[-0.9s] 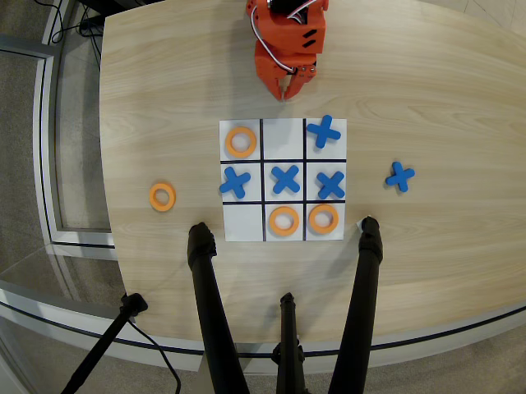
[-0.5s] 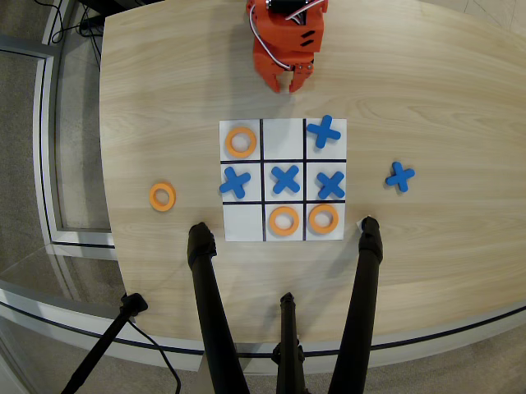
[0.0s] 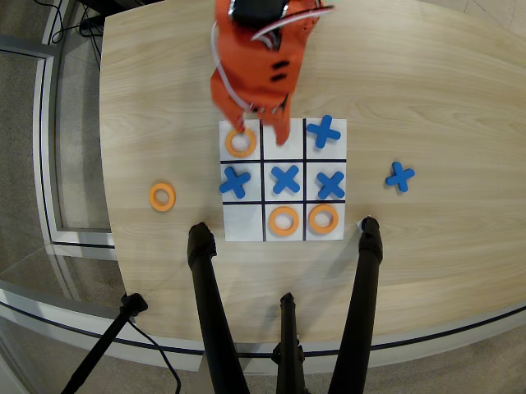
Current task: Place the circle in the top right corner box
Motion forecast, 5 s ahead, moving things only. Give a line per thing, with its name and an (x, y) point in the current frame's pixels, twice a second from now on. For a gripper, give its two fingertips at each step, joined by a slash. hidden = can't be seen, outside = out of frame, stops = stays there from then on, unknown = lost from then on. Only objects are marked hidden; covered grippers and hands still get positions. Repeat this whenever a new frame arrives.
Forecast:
orange ring: (163, 197) (163, 197) hidden hidden hidden hidden (257, 200) (252, 213) hidden hidden hidden
gripper: (244, 138)/(267, 146) (168, 187)/(187, 198) (166, 202)/(184, 210) (165, 198)/(183, 206) (187, 151)/(200, 158) (192, 148)/(194, 149) (249, 202)/(252, 204) (266, 219)/(269, 220) (259, 227)/(261, 228) (255, 228)/(257, 229) (255, 228)/(260, 230)

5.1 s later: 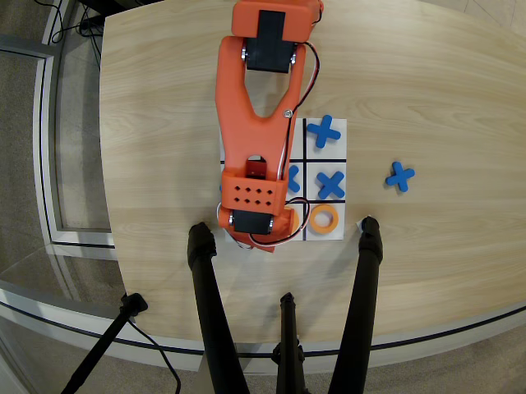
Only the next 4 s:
gripper: (253, 230)/(259, 232) (243, 213)/(251, 217) (287, 92)/(295, 91) (287, 91)/(287, 91) (210, 37)/(210, 37) (210, 16)/(210, 16) stops

